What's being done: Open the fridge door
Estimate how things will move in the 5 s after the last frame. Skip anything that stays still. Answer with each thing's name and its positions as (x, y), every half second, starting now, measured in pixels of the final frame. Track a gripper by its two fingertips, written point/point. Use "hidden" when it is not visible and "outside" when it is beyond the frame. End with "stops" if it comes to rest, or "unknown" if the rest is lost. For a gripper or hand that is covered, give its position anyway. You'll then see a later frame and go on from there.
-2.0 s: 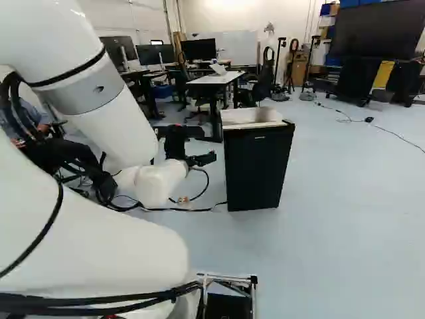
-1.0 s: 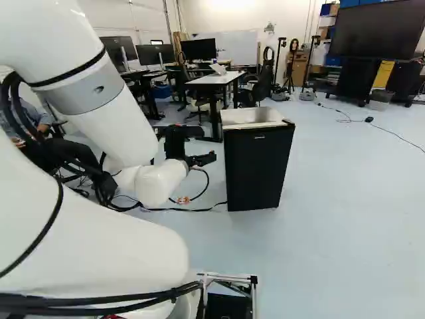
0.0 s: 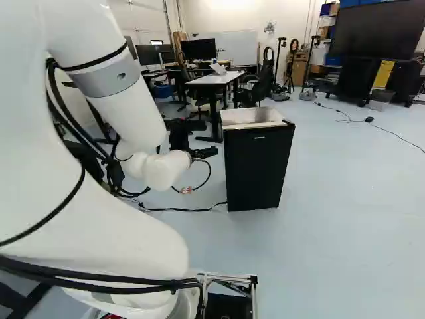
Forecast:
robot's right gripper: (185, 147)/(213, 148) (187, 144)/(214, 144) (188, 143)/(214, 143) (190, 143)/(215, 143) (194, 143)/(218, 144) (199, 143)/(222, 146) (205, 143)/(227, 147) (210, 145)/(231, 150) (211, 143)/(232, 148) (211, 141)/(232, 146) (212, 139)/(231, 145)

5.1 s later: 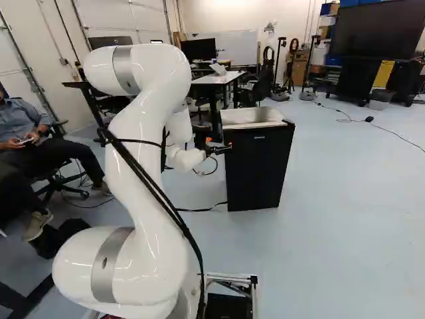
black mini fridge door: (257, 168) (257, 168) (257, 168) (257, 168) (257, 168) (257, 168) (258, 169) (261, 173) (265, 177) (268, 181) (270, 183)
black strap: (186, 210) (186, 210) (186, 210) (186, 210) (186, 210) (186, 210) (186, 210) (189, 213) (192, 216) (196, 220) (197, 221)
robot's right gripper: (212, 139)/(231, 144) (213, 137)/(232, 143) (215, 136)/(233, 142) (216, 135)/(235, 142) (219, 135)/(237, 142) (223, 135)/(240, 143) (225, 137)/(243, 145) (233, 148)/(248, 160) (239, 165)/(251, 182) (242, 175)/(252, 195) (247, 170)/(257, 190)

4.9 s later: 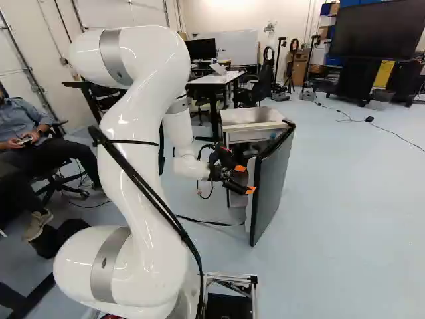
black mini fridge door: (270, 183) (270, 183) (276, 186) (279, 187) (280, 188) (284, 188) (288, 189) (294, 189) (301, 189) (307, 188) (306, 188)
black strap: (197, 221) (197, 221) (203, 226) (206, 227) (207, 228) (210, 229) (212, 230) (216, 232) (223, 235) (228, 236) (227, 236)
robot's right gripper: (245, 171)/(256, 191) (257, 167)/(267, 187) (275, 167)/(284, 190) (279, 167)/(287, 192) (272, 165)/(282, 188) (283, 162)/(290, 186) (298, 164)/(302, 190) (311, 164)/(314, 190) (326, 163)/(326, 191) (336, 163)/(335, 192) (329, 166)/(330, 195)

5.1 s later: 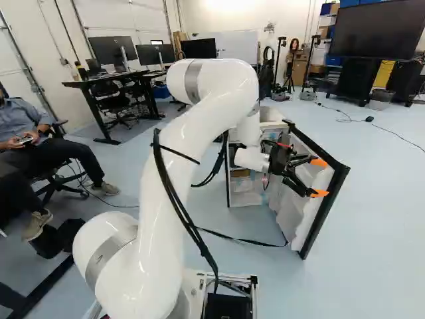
robot's right gripper: (326, 166)/(328, 195) (312, 165)/(319, 192) (296, 163)/(309, 187) (280, 161)/(296, 182) (277, 160)/(294, 181) (270, 156)/(288, 175) (257, 149)/(277, 166) (236, 144)/(259, 156) (212, 143)/(239, 151) (195, 147)/(223, 151) (186, 151)/(215, 152)

